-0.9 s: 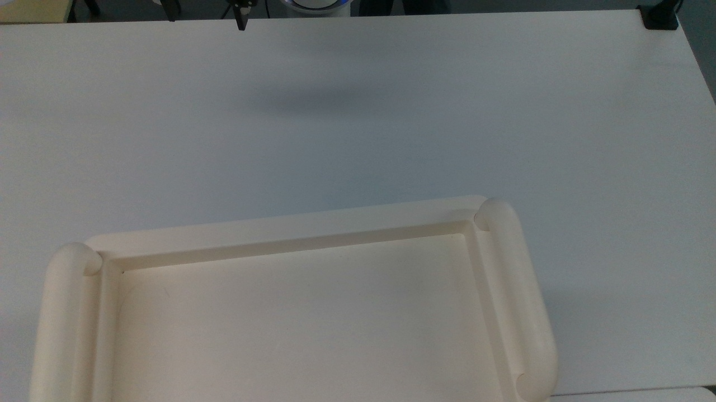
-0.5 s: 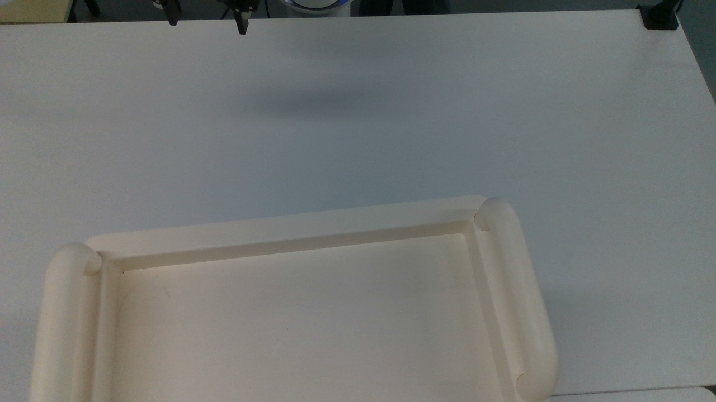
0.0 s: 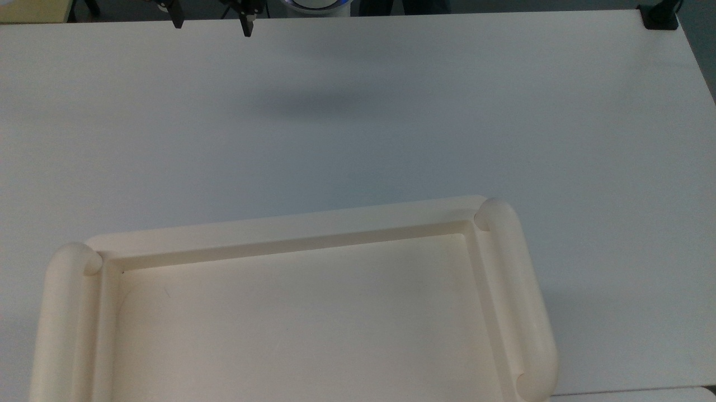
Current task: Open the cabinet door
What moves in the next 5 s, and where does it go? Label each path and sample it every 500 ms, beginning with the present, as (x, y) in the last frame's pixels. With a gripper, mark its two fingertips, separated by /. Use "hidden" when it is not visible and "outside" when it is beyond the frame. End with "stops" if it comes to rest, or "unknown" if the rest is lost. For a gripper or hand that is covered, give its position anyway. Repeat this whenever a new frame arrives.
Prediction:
gripper: (186, 29)/(248, 37) (187, 29)/(249, 38) (190, 37)/(251, 45) (192, 37)/(254, 45) (192, 37)/(254, 45) (192, 37)/(254, 45) (223, 66)/(285, 71) (256, 113)/(323, 113) (305, 173)/(380, 167) (353, 204)/(430, 194) (392, 225)/(453, 216)

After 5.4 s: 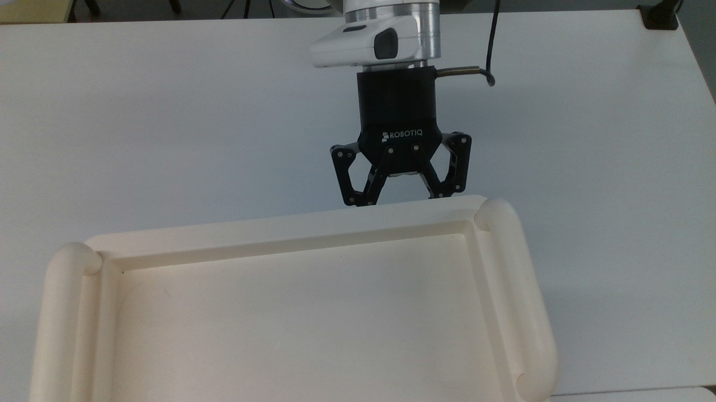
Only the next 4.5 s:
cream cabinet door: hidden hidden hidden hidden hidden (294, 220) (253, 189) (205, 169) (173, 165) (150, 168)
gripper: (377, 242)/(434, 236) (376, 248)/(430, 243) (397, 250)/(423, 247) (407, 249)/(421, 247) (403, 235)/(416, 233) (378, 177)/(390, 176) (282, 128)/(316, 124) (197, 53)/(263, 46) (181, 3)/outside (188, 0)/(252, 6)

